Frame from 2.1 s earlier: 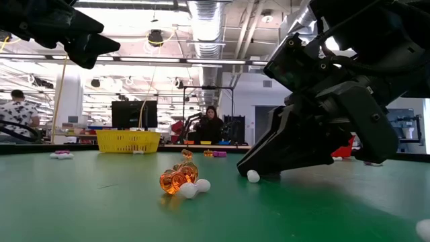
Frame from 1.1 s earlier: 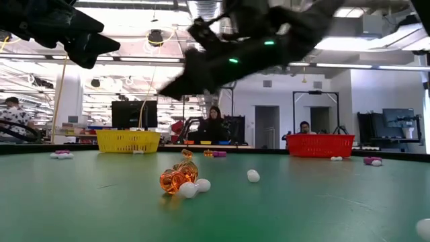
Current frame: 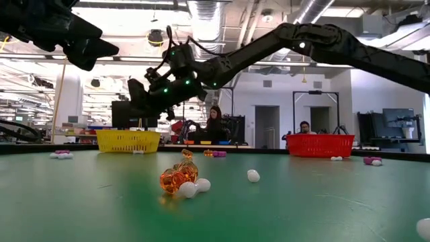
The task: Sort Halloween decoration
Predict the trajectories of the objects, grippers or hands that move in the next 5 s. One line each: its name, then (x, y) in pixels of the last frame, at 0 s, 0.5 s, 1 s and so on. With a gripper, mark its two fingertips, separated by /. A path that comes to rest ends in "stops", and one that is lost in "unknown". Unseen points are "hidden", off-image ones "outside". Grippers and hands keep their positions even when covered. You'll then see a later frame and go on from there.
robot's left gripper: (117, 48)/(101, 33) (116, 54)/(101, 39) (122, 92)/(116, 79) (185, 96)/(187, 84) (195, 129)/(206, 128) (190, 166)/(201, 168) (187, 170)/(191, 171) (197, 151)/(197, 151) (194, 149)/(198, 148) (183, 172)/(188, 174) (184, 177)/(186, 178)
robot's right gripper: (123, 108)/(132, 112) (198, 64)/(202, 70) outside/(272, 3) (325, 5)/(313, 13) (368, 23)/(352, 30) (384, 29)/(365, 36) (383, 29)/(364, 37) (367, 36)/(352, 42) (367, 36)/(352, 42) (366, 33)/(351, 40) (366, 31)/(351, 38)

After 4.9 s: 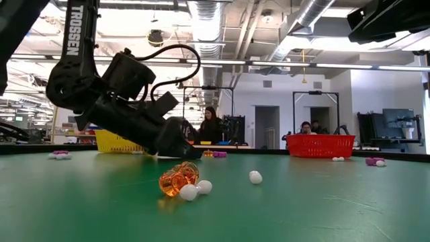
robot's left gripper: (184, 179)/(186, 180) (204, 146)/(206, 145) (272, 114)/(276, 113) (309, 116)/(314, 115) (308, 116)/(317, 114) (235, 98)/(238, 99) (158, 69)/(155, 61) (63, 128)/(59, 126) (68, 150)/(63, 151) (65, 155)/(61, 156) (64, 155)/(64, 155)
robot's right gripper: (366, 31)/(351, 38) (366, 31)/(350, 38) (354, 31)/(341, 37) (342, 34)/(333, 39) (342, 35)/(333, 39) (345, 33)/(336, 39) (345, 34)/(336, 40) (325, 56)/(318, 59) (316, 57)/(311, 60) stops

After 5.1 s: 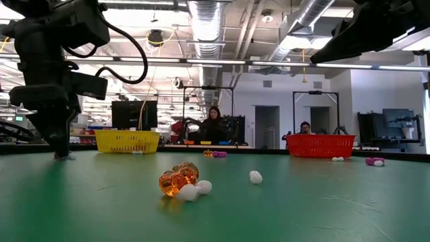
white plastic bone: (69, 157) (70, 157) (70, 157) (70, 157) (82, 143) hidden hidden hidden hidden hidden hidden
robot's left gripper: (64, 155)/(64, 155) (82, 133)/(82, 133) (80, 143)/(68, 146) (69, 163)/(57, 166) (70, 157)/(70, 157) outside outside outside (171, 22)/outside (259, 155)/(244, 159) (264, 159)/(247, 165)

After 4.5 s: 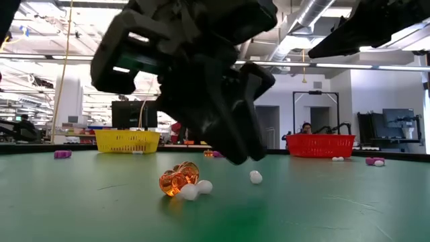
robot's left gripper: (259, 155)/(244, 159) (264, 159)/(247, 165) (269, 170)/(250, 178) (242, 202)/(227, 207) (231, 202)/(230, 202) (176, 74)/(176, 73) outside outside (140, 69)/(129, 65) (200, 106)/(204, 105) (213, 143)/(216, 142)
robot's right gripper: (314, 51)/(309, 55) (315, 53)/(310, 57) (315, 53)/(310, 57) (314, 52)/(309, 56) (314, 51)/(309, 55) (314, 51)/(309, 55) (314, 52)/(309, 56) (310, 54)/(306, 58) (310, 54)/(306, 58) (311, 56)/(307, 60) (320, 72)/(315, 74)

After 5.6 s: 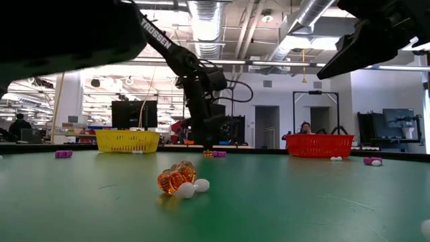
robot's left gripper: (208, 148)/(211, 149) (206, 150)/(208, 151) (203, 156)/(206, 157) (203, 158)/(203, 158) (181, 125)/(181, 125) (67, 87)/(67, 87) outside outside (109, 33)/(109, 33) (168, 44)/(168, 44) (169, 41)/(169, 41)
robot's right gripper: (322, 75)/(318, 77) (322, 74)/(317, 76) (322, 72)/(317, 75) (322, 72)/(317, 75) (322, 72)/(318, 75) (323, 71)/(318, 75) (316, 60)/(311, 65) (311, 47)/(307, 54) (340, 91)/(335, 98) (325, 127)/(330, 127) (327, 133)/(334, 133)

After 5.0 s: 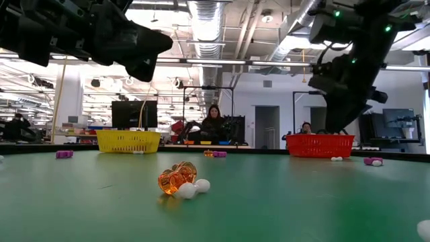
robot's left gripper: (169, 41)/(169, 41) (168, 46)/(168, 46) (167, 57)/(167, 57) (167, 60)/(167, 60) (168, 75)/(168, 75) (151, 97)/(151, 97) (120, 98)/(120, 98) (119, 98)/(119, 98) (133, 73)/(133, 73) (144, 12)/(144, 12) outside
robot's right gripper: (327, 133)/(334, 133) (334, 157)/(341, 154) (330, 164)/(337, 162) (335, 165)/(336, 164) (284, 127)/(284, 127) (179, 67)/(179, 68) outside outside (56, 34)/(65, 51) outside outside

